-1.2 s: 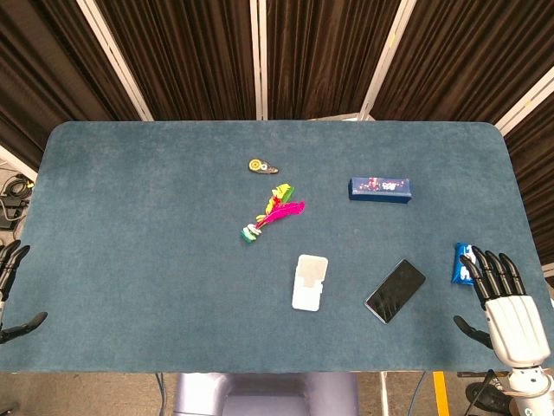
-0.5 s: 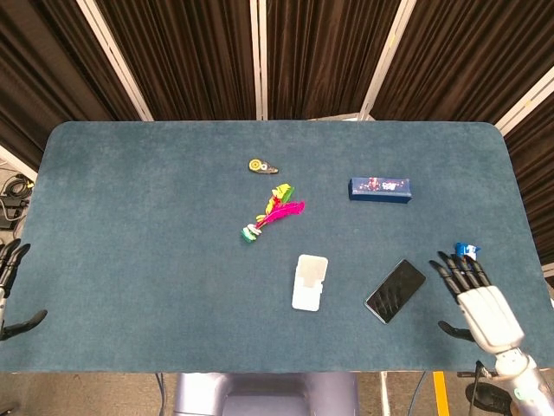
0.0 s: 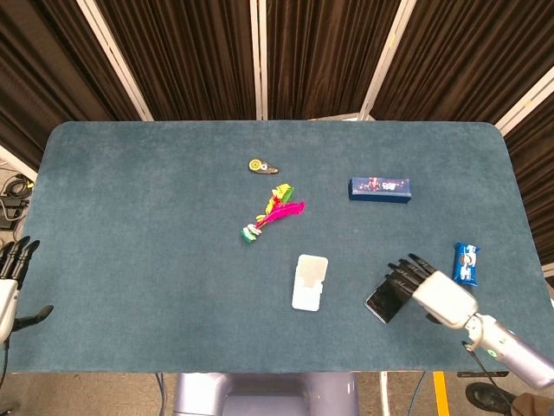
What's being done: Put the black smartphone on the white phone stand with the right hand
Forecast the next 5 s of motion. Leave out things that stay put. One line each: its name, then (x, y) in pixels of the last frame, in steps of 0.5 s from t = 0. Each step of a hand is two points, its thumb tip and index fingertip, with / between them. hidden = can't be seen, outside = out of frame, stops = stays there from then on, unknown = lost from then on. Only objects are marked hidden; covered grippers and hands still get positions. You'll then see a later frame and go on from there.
black smartphone: (395, 291) (395, 291) (395, 291) (395, 291) (400, 289) (404, 281) (392, 268) (363, 260) (340, 255) (324, 256) (320, 257)
right robot hand: (427, 315)/(386, 276) (405, 310)/(366, 290) (402, 308)/(368, 296) (403, 302)/(370, 289) (409, 298)/(378, 288) (416, 289)/(383, 283) (411, 274)/(370, 271) (388, 261)/(345, 255) (359, 254)/(321, 245) (342, 256)/(301, 251) (338, 256)/(297, 252)

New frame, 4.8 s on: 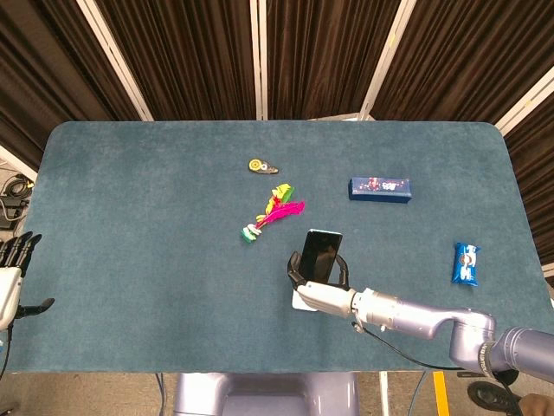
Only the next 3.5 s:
black smartphone: (319, 257) (321, 257) (319, 258) (315, 259) (310, 258) stops
right robot hand: (338, 256)/(296, 252) (339, 257)/(298, 252) (337, 257)/(295, 253) (332, 258)/(291, 253) (328, 259)/(288, 254) (329, 261)/(291, 255) (340, 262)/(305, 253) (349, 263)/(317, 252)

